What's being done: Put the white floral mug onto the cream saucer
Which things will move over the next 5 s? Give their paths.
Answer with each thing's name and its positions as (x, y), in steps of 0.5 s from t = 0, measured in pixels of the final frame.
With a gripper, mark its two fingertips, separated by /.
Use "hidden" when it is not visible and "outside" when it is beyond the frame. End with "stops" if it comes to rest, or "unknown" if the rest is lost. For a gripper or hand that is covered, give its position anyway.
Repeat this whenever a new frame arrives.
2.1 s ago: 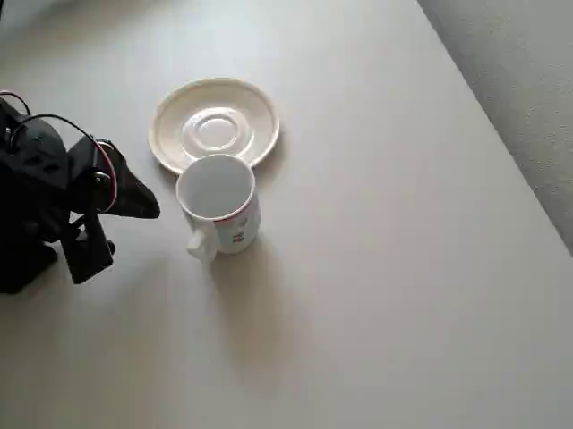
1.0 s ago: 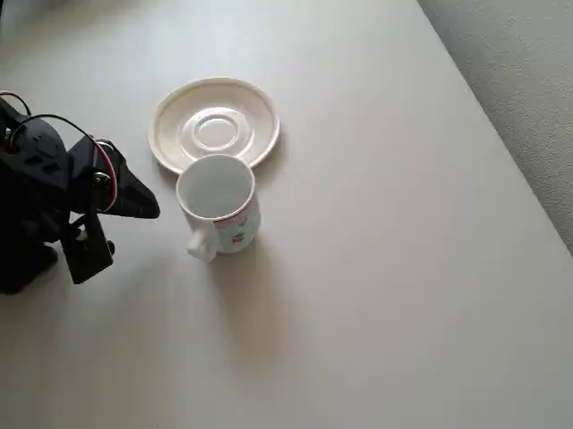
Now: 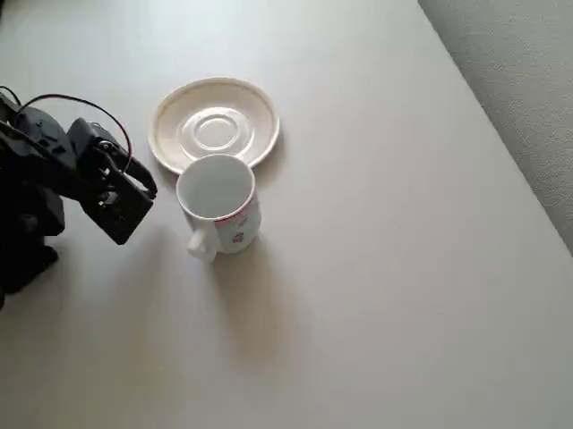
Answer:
white floral mug: (218, 206) (218, 206) (219, 206) (220, 206) (213, 197) (205, 186) (193, 147) (180, 100) (183, 78) (204, 90) (212, 97)
black robot gripper: (156, 191)/(152, 198) (158, 172)/(142, 189) (183, 191)/(162, 206) (208, 210)/(181, 222) (201, 206)/(182, 216) (186, 196)/(177, 204) (175, 157)/(169, 164) (166, 110)/(159, 117) (171, 88)/(164, 95) (192, 100)/(185, 107) (201, 105)/(194, 112)

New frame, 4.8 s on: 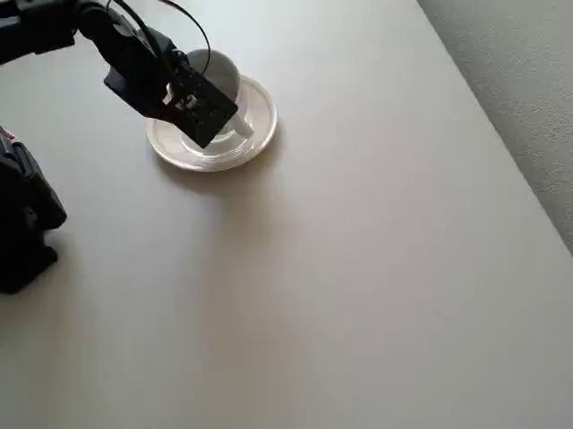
white floral mug: (210, 95) (216, 100) (215, 102) (207, 101) (200, 96) stops
black robot gripper: (199, 103)/(192, 110) (204, 108)/(197, 115) (204, 110)/(197, 117) (197, 108)/(189, 115) (194, 100)/(180, 111) (196, 92)/(176, 106) (197, 71)/(167, 93) (204, 102)/(172, 125) (232, 207)/(212, 218) (238, 272)/(228, 275) (183, 231)/(178, 235)

